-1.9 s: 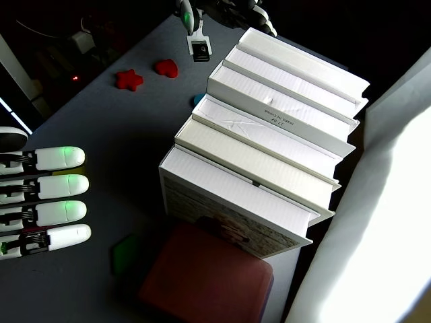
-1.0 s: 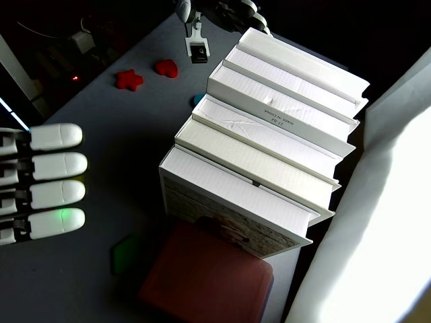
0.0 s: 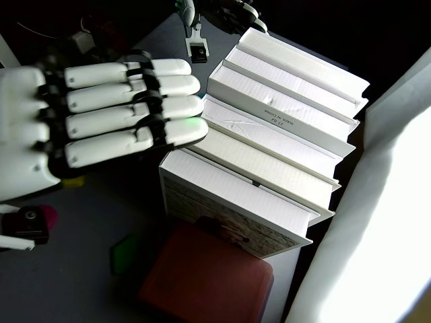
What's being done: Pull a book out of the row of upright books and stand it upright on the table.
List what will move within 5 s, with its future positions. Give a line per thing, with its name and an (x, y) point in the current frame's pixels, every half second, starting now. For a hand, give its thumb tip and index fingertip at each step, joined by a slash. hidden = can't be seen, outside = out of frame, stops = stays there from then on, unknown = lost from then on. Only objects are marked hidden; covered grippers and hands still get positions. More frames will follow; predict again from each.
white book with dark blue cover: (255, 155) (255, 155) (255, 155) (240, 149) (211, 136) (186, 126) (182, 124) (182, 124) (182, 124) (182, 124) (177, 120)
left robot hand: (111, 101)/(190, 67) (145, 98)/(219, 81) (145, 101)/(215, 110) (125, 85)/(191, 99) (86, 73)/(152, 85) (51, 67)/(115, 70) (57, 81)/(125, 56) (73, 100)/(146, 43) (90, 123)/(168, 39) (105, 114)/(176, 28) (112, 114)/(160, 60)

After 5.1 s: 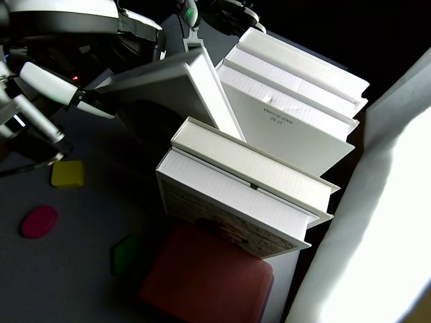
white book with dark blue cover: (176, 120) (151, 107) (126, 96) (106, 87) (103, 90) (100, 93) (118, 104) (144, 116) (144, 106) stops
cream book: (246, 178) (244, 180) (242, 183) (241, 183) (243, 178) (245, 172) (246, 171) (245, 171) (245, 167) stops
left robot hand: (114, 114)/(156, 66) (90, 99)/(132, 51) (64, 82)/(105, 36) (42, 68)/(83, 24) (39, 65)/(79, 22) (35, 62)/(75, 21) (60, 67)/(101, 42) (90, 73)/(147, 65) (64, 66)/(182, 37) (67, 38)/(186, 8) (41, 48)/(138, 9)
right robot hand: (191, 26)/(265, 32) (192, 27)/(266, 32) (192, 28)/(266, 32) (193, 29)/(266, 33) (195, 32)/(268, 35) (197, 35)/(269, 38) (200, 40)/(268, 38) (202, 47)/(265, 36) (201, 47)/(264, 36) (198, 42)/(265, 37) (194, 32)/(271, 37)

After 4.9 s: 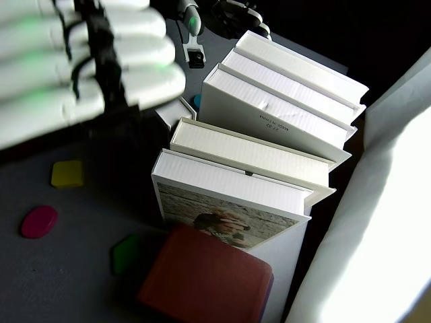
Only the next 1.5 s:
left robot hand: (44, 44)/(148, 0) (28, 67)/(99, 43) (13, 89)/(51, 86) (0, 108)/(11, 120)
right robot hand: (194, 34)/(271, 40) (192, 24)/(270, 28) (191, 14)/(269, 17) (189, 5)/(269, 8)

